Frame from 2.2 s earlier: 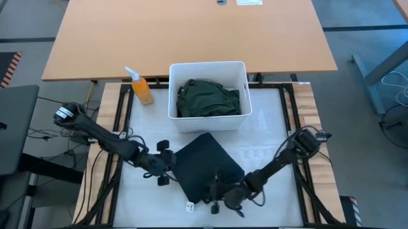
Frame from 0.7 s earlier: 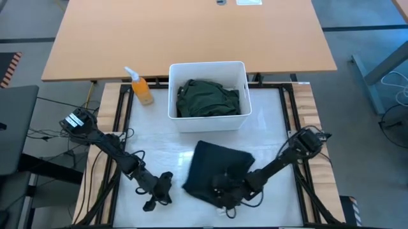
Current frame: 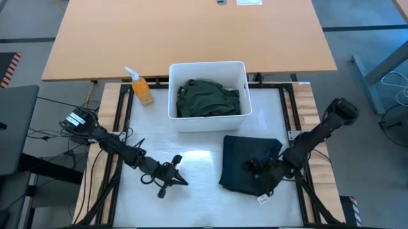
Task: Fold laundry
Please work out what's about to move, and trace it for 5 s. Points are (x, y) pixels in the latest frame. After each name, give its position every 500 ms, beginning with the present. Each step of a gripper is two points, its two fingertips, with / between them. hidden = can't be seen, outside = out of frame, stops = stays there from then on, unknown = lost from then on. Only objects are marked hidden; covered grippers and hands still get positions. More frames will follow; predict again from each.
folded dark blue shirt: (250, 165) (252, 166) (261, 165) stops
white plastic bin: (209, 96) (209, 96) (209, 96) (209, 96) (212, 95) (215, 96) (217, 98) (219, 97) (219, 97) (219, 94) (219, 92)
dark green garment: (208, 101) (208, 101) (208, 101) (208, 101) (210, 99) (213, 100) (217, 103) (218, 102) (218, 101) (216, 98) (215, 95)
robot's left gripper: (188, 185)/(188, 185) (185, 188)/(185, 188) (185, 187)/(185, 187) (194, 162)/(194, 162) (206, 133)/(206, 133) (213, 131)/(213, 131) (206, 129)/(206, 129) (213, 148)/(213, 148) (200, 118)/(200, 125) (201, 117)/(201, 126) (204, 109)/(204, 110)
robot's right gripper: (241, 168)/(243, 165) (246, 176)/(248, 172) (255, 173)/(256, 169) (244, 169)/(246, 165) (249, 175)/(250, 171) (262, 174)/(264, 170) (261, 173)/(263, 169) (259, 171)/(260, 166) (256, 171)/(258, 167) stops

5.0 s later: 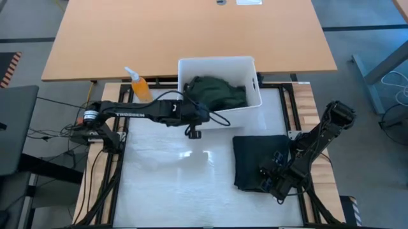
folded dark blue shirt: (261, 163) (261, 163) (261, 163) (261, 153) (254, 137) (254, 131) (255, 128) (259, 124) stops
white plastic bin: (219, 92) (211, 77) (207, 66) (206, 65) (205, 69) stops
dark green garment: (215, 95) (206, 80) (206, 70) (206, 69) (206, 72) stops
robot's left gripper: (204, 109)/(204, 110) (200, 94)/(200, 94) (193, 90)/(193, 90) (185, 88)/(186, 92) (187, 86)/(188, 93) (188, 86)/(190, 92) (186, 84)/(187, 91) (188, 88)/(190, 95) (194, 81)/(196, 89) (197, 79)/(198, 87) (202, 79)/(204, 86)
robot's right gripper: (255, 169)/(257, 165) (255, 169)/(257, 165) (254, 169)/(257, 165) (251, 152)/(253, 148) (246, 133)/(246, 129) (245, 125)/(245, 121) (250, 154)/(250, 149) (267, 148)/(269, 144) (264, 148)/(266, 144) (246, 165)/(247, 160) (244, 164)/(245, 159)

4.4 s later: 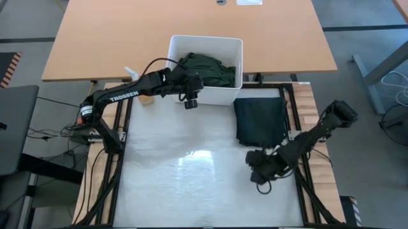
black t-shirt: hidden hidden hidden (195, 78) (178, 79) (170, 96) (178, 111) (177, 115) (177, 115) (177, 115) (182, 122)
robot's left gripper: (198, 81)/(199, 88) (201, 80)/(203, 87) (204, 80)/(204, 80) (205, 63)/(205, 63) (130, 22)/(130, 22) (149, 135)/(149, 135) (164, 171)/(164, 171) (170, 166)/(169, 170) (176, 124)/(179, 131) (167, 116)/(172, 120) (173, 114)/(174, 114)
robot's right gripper: (249, 163)/(250, 158) (244, 164)/(245, 159) (244, 163)/(245, 158) (244, 163)/(245, 158) (243, 159)/(244, 154) (233, 156)/(235, 151) (223, 146)/(225, 141) (222, 145)/(225, 139) (221, 147)/(224, 140) stops

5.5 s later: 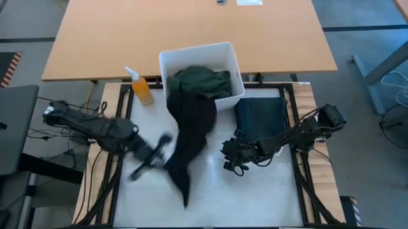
white plastic bin: (201, 80) (187, 102) (182, 106) (182, 106) (182, 98) (185, 90) (189, 83) (192, 76) (204, 65) stops
dark green garment: (200, 85) (187, 109) (182, 112) (182, 112) (183, 107) (186, 99) (189, 91) (192, 83) (200, 70) (203, 69) (204, 70)
black t-shirt: (189, 134) (173, 175) (172, 176) (172, 176) (170, 174) (166, 176) (162, 179) (158, 181) stops
robot's left gripper: (169, 177)/(169, 177) (148, 199)/(148, 199) (154, 187)/(154, 187) (154, 182)/(154, 182) (156, 187)/(156, 187) (113, 171)/(113, 171) (114, 179)/(114, 179) (126, 188)/(126, 188) (134, 195)/(134, 195) (137, 192)/(137, 192) (138, 192)/(138, 192)
robot's right gripper: (220, 150)/(222, 144) (209, 142)/(211, 135) (213, 136)/(214, 129) (222, 111)/(222, 104) (224, 109)/(223, 107) (231, 83)/(231, 83) (233, 77)/(233, 76) (224, 89)/(224, 88) (227, 88)/(227, 88) (227, 90)/(227, 89) (230, 92)/(231, 87)

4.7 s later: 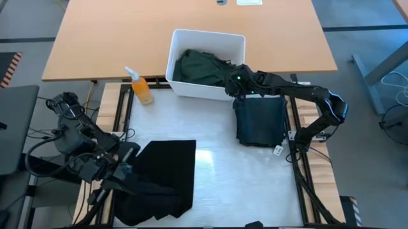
black t-shirt: (157, 182) (157, 182) (157, 182) (158, 182) (160, 183) (160, 184) (176, 178) (200, 169) (206, 173) stops
robot's left gripper: (137, 192)/(137, 192) (138, 192)/(138, 192) (139, 193)/(139, 193) (143, 194)/(143, 194) (150, 193)/(150, 193) (148, 194)/(148, 194) (144, 185)/(144, 185) (140, 170)/(140, 170) (124, 168)/(124, 168) (109, 164)/(109, 164) (112, 162)/(112, 162)
robot's right gripper: (229, 91)/(229, 89) (230, 93)/(230, 85) (229, 106)/(229, 95) (210, 162)/(207, 153) (185, 153)/(185, 144) (177, 151)/(177, 145) (205, 145)/(205, 145) (253, 164)/(254, 163) (277, 186)/(277, 185) (279, 187)/(280, 187) (268, 185)/(269, 182)

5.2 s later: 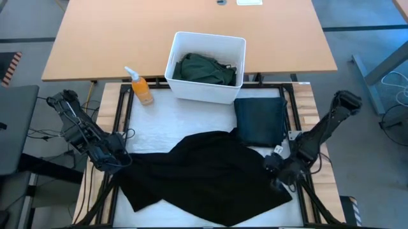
robot's left gripper: (116, 159)/(116, 159) (118, 158)/(118, 158) (117, 158)/(117, 158) (118, 159)/(118, 159) (120, 156)/(121, 157) (149, 158)/(149, 166) (178, 170)/(177, 178) (174, 170)/(172, 178) (171, 170)/(171, 173) (169, 169)/(169, 169) (163, 163)/(163, 163)
robot's right gripper: (261, 181)/(261, 175) (232, 179)/(230, 171) (230, 177)/(228, 169) (230, 176)/(229, 168) (229, 173)/(229, 172) (228, 173)/(228, 172) (228, 173)/(228, 173) (228, 172)/(228, 172) (226, 173)/(226, 172) (228, 175)/(228, 174) (230, 172)/(230, 171)

